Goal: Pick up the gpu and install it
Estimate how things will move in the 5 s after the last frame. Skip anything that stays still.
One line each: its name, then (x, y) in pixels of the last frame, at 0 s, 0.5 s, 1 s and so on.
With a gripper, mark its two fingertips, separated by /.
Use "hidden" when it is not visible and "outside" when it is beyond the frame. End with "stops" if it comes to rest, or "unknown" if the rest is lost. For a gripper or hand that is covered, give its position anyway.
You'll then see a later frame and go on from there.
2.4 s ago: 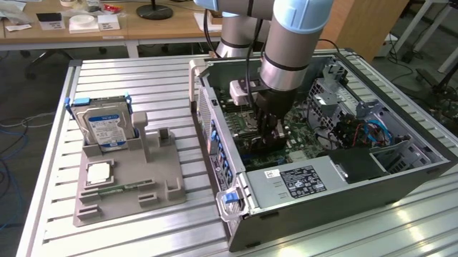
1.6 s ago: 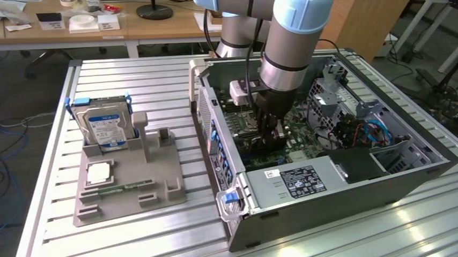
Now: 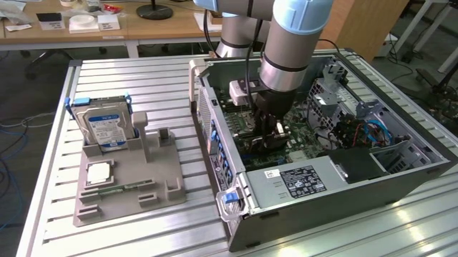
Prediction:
gripper: (257, 135)/(263, 149) (258, 133)/(264, 147) (259, 130)/(265, 144) (260, 127)/(266, 141) (260, 124)/(267, 139) (261, 122)/(268, 136) (262, 119)/(269, 133) stops

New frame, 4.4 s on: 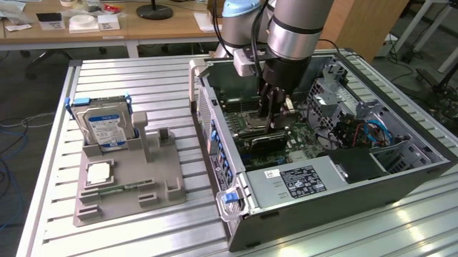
gripper: (262, 117)/(270, 131) (263, 117)/(270, 131) (262, 117)/(270, 131) (263, 120)/(268, 129) (265, 123)/(267, 126) (266, 124)/(266, 125) (266, 124)/(266, 125) (266, 124)/(266, 125) (265, 125)/(266, 126) (265, 128)/(265, 128) (265, 129)/(266, 129)

